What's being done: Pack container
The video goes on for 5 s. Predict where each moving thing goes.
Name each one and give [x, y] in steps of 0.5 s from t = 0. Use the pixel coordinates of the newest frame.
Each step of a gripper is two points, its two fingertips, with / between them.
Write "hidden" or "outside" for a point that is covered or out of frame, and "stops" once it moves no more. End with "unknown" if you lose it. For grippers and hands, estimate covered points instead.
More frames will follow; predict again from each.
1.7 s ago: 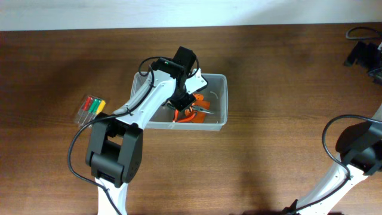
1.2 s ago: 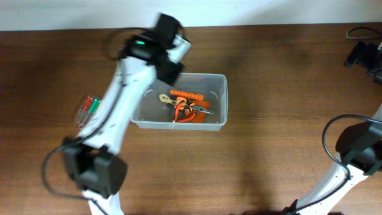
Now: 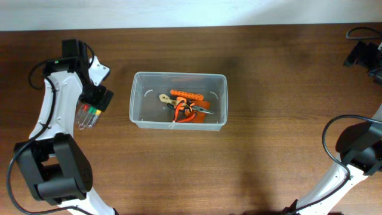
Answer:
clear case of colored screwdrivers: [89, 115] [89, 115] [89, 115] [89, 115] [89, 114] [80, 92] [100, 70] [148, 69] [171, 84] [176, 102] [167, 111]
robot's left gripper: [78, 94]/[105, 106] [77, 104]/[102, 113] [78, 106]/[103, 115] [81, 110]/[104, 118] [84, 110]/[101, 116] [72, 91]/[90, 97] [86, 56]/[105, 64] [150, 60]/[164, 74] [173, 69]/[184, 85] [174, 93]/[183, 108] [171, 95]/[183, 115]

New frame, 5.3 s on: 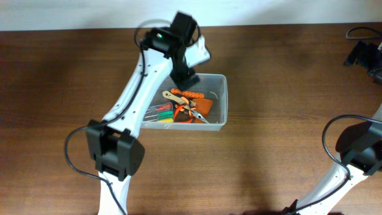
robot's left gripper: [173, 59]/[189, 83] [69, 49]/[104, 48] [39, 62]/[73, 53] stops
robot's right gripper: [345, 63]/[373, 79] [345, 63]/[373, 79] [345, 63]/[373, 79] [336, 51]/[367, 65] [274, 56]/[319, 43] [290, 89]/[333, 82] [275, 122]/[311, 117] [271, 126]/[305, 122] [268, 129]/[300, 125] stops

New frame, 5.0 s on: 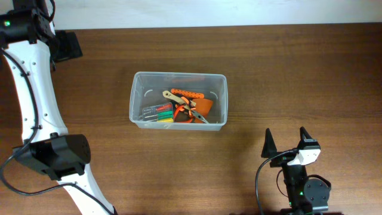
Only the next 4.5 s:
robot's left gripper: [40, 62]/[74, 53] [40, 62]/[74, 53] [1, 54]/[46, 40] outside/[13, 89] [53, 137]/[92, 125] [82, 152]/[114, 143] [88, 156]/[118, 148] [87, 154]/[119, 149] [95, 151]/[127, 150] [95, 151]/[127, 150]

